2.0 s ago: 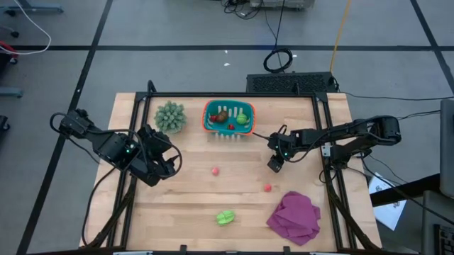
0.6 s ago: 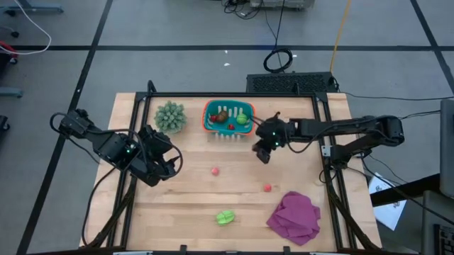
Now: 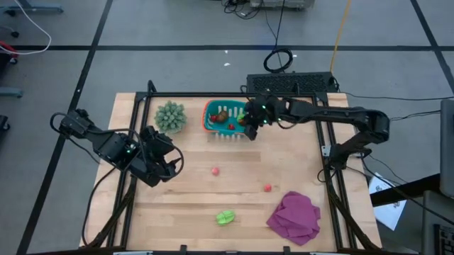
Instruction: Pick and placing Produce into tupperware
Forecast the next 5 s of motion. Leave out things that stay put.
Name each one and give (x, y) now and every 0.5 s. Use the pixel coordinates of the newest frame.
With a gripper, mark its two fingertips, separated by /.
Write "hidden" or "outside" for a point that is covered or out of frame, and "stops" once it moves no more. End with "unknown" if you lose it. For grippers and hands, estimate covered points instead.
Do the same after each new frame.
robot's right gripper: (239, 123)/(241, 120) (231, 112)/(233, 109) (239, 116)/(240, 113) (239, 121)/(241, 118) (237, 122)/(238, 119) (236, 123)/(238, 119) (232, 120)/(235, 115) (227, 129)/(228, 122) (230, 177)/(228, 169) (233, 199)/(230, 190) (231, 212)/(228, 202)

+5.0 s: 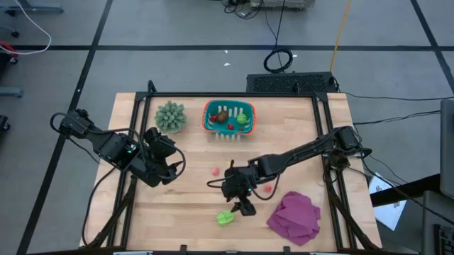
robot's right gripper: (231, 212)/(228, 202) (228, 216)/(225, 207) (228, 219)/(224, 209) (222, 221)/(218, 211) (223, 220)/(219, 211) (223, 214)/(221, 203) (228, 219)/(225, 207) (227, 222)/(225, 211) stops

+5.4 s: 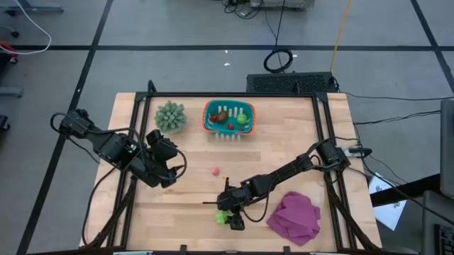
light green starfruit: (224, 216) (224, 215) (223, 214) (223, 212) (221, 205) (221, 199) (223, 195) (225, 192) hidden hidden hidden
robot's right gripper: (225, 223)/(223, 212) (225, 223)/(223, 212) (225, 222)/(224, 213) (223, 216)/(223, 209) (224, 209)/(224, 202) (227, 199)/(228, 192) (234, 194)/(235, 188) (237, 192)/(239, 186) (237, 191)/(238, 185) (238, 181)/(240, 175) (237, 181)/(239, 175)

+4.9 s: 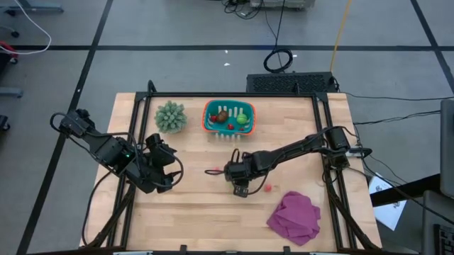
light green starfruit: hidden (227, 140) (229, 116) (229, 111) (233, 114) (235, 115) (234, 116) (231, 119) stops
robot's right gripper: (238, 181)/(239, 175) (232, 163)/(234, 157) (230, 120)/(233, 115) (229, 113)/(231, 108) (235, 121)/(238, 117) (237, 120)/(239, 116) (236, 122)/(238, 118) (234, 124)/(238, 117) (228, 112)/(232, 104) (250, 150)/(252, 142) (268, 175)/(273, 168)

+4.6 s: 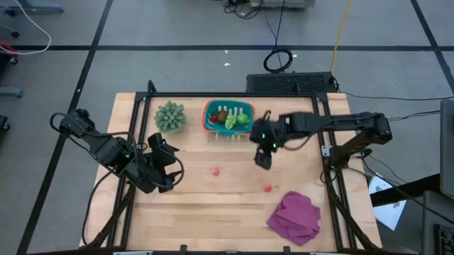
robot's right gripper: (254, 158)/(256, 149) (267, 178)/(272, 171) (265, 183)/(270, 177) (265, 186)/(270, 179) (265, 191)/(269, 185) (267, 191)/(271, 186) (267, 190)/(269, 187) (250, 180)/(252, 177) (231, 133)/(232, 130) (233, 112)/(234, 110) (228, 114)/(229, 112)

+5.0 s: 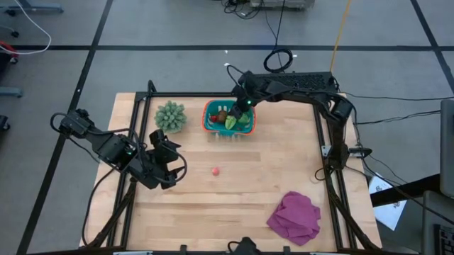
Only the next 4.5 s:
robot's left gripper: (181, 146)/(186, 166) (181, 146)/(186, 166) (181, 146)/(186, 166) (181, 146)/(186, 166) (182, 146)/(187, 166) (197, 153)/(202, 171) (201, 147)/(208, 162) (200, 147)/(208, 161) (202, 154)/(210, 167) (210, 162)/(218, 174)
robot's right gripper: (228, 114)/(229, 112) (232, 117)/(234, 115) (232, 117)/(234, 115) (231, 117)/(234, 114) (222, 118)/(224, 114) (235, 149)/(233, 141) (251, 164)/(247, 156) stops

